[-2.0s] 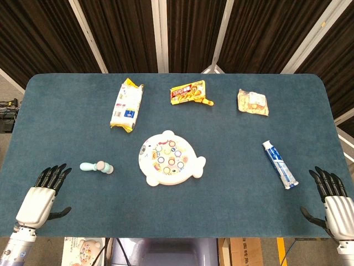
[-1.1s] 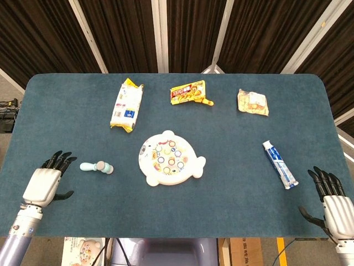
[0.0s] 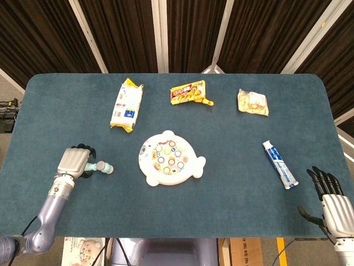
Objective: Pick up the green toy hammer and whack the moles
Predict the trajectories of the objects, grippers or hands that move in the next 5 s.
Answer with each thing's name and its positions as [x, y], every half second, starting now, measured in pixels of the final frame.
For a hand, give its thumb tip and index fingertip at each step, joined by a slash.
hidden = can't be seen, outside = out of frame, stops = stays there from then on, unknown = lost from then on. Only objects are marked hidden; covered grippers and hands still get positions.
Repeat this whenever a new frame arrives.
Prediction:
green toy hammer: [98, 167] [98, 167] [98, 167] [98, 166] [98, 164] [104, 157] [119, 144] [141, 140] [152, 142] stops
left robot hand: [92, 172]/[95, 157] [98, 171]/[101, 160] [100, 171]/[102, 161] [100, 171]/[102, 160] [101, 168]/[103, 156] [106, 162]/[108, 150] [120, 151]/[124, 137] [141, 146]/[146, 132] [152, 148]/[157, 134] stops

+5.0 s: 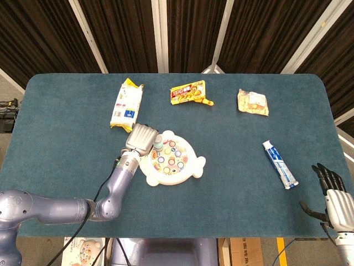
green toy hammer: [152, 142] [157, 140] [161, 141] [162, 144] [163, 144] [133, 142] [110, 151] [109, 160] [111, 161] stops
left robot hand: [152, 149]/[158, 134] [157, 146]/[163, 132] [161, 147]/[168, 133] [162, 151]/[168, 136] [163, 150]/[169, 136] [135, 148]/[138, 133] [112, 157]/[116, 143] [112, 166]/[115, 152] [113, 167]/[117, 154] [111, 169]/[115, 154] [108, 174]/[113, 153]

